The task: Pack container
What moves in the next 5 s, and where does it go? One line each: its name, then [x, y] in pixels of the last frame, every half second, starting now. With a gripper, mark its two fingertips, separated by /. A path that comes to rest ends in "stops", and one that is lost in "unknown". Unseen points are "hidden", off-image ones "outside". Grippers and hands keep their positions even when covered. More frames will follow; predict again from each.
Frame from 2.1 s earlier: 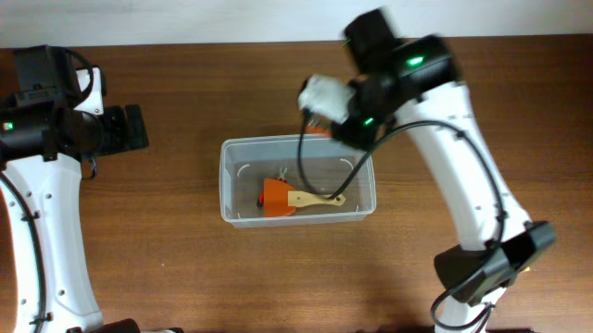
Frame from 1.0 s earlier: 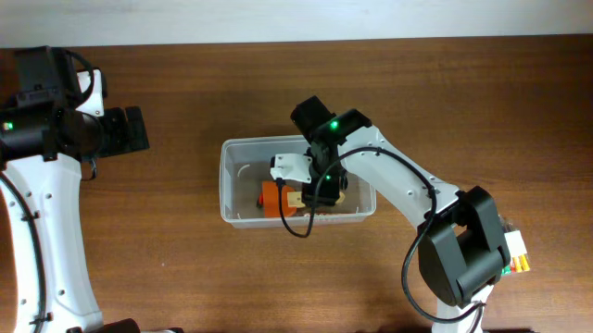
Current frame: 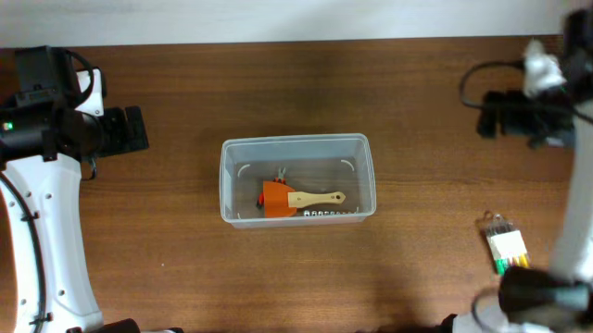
pack of colorful screwdrivers: [506, 245] [506, 245] [506, 245] [506, 245] [506, 245] [506, 245] [506, 245] [507, 244] [510, 242] [498, 234] [427, 209]
robot's left gripper: [86, 142]/[141, 131] [87, 142]/[143, 131] [88, 142]/[144, 131] [79, 143]/[136, 133] [73, 134]/[130, 123] [73, 134]/[130, 123] [73, 136]/[131, 125] stops
robot's right gripper: [481, 132]/[537, 139] [505, 221]/[562, 244] [487, 215]/[535, 222] [499, 235]/[544, 235] [488, 253]/[528, 249] [487, 256]/[526, 250] [487, 248]/[526, 240] [492, 247]/[520, 242] [499, 244]/[513, 242] [500, 231]/[515, 228] [465, 156]/[481, 151]

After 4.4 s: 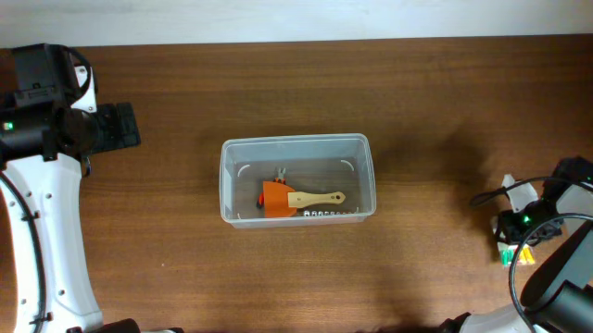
pack of colorful screwdrivers: [512, 240] [441, 214] [370, 188] [314, 169] [315, 174] [317, 180] stops
robot's left gripper: [70, 138]/[128, 127] [70, 138]/[129, 128] [70, 139]/[128, 128] [72, 140]/[130, 129] [73, 141]/[131, 130] [73, 141]/[131, 130] [80, 128]/[137, 121] [97, 129]/[150, 124] [113, 157]/[169, 155] [115, 207]/[171, 201] [113, 214]/[169, 207]
robot's right gripper: [500, 238]/[515, 235] [477, 178]/[494, 174] [372, 128]/[385, 113] [297, 177]/[299, 158] [307, 185]/[309, 168] [306, 192]/[314, 155] [391, 60]/[441, 44] [487, 82]/[542, 90] [484, 147]/[545, 153] [441, 242]/[499, 231] [441, 242]/[499, 230]

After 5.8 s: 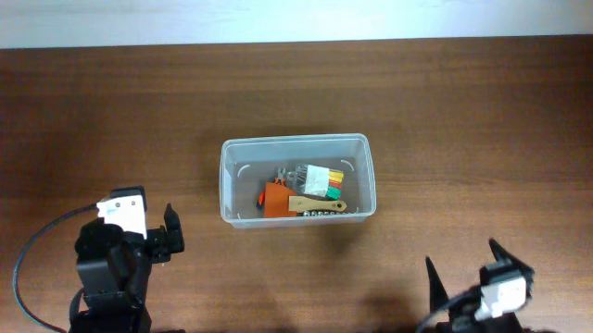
robot's left gripper: [113, 214]/[169, 207] [113, 214]/[168, 207] [113, 215]/[168, 207] [113, 215]/[168, 207] [112, 215]/[168, 207] [152, 223]/[205, 231] [165, 207]/[215, 215] [157, 209]/[207, 212] stops
robot's right gripper: [429, 257]/[488, 240] [423, 199]/[479, 191] [417, 205]/[468, 200] stops

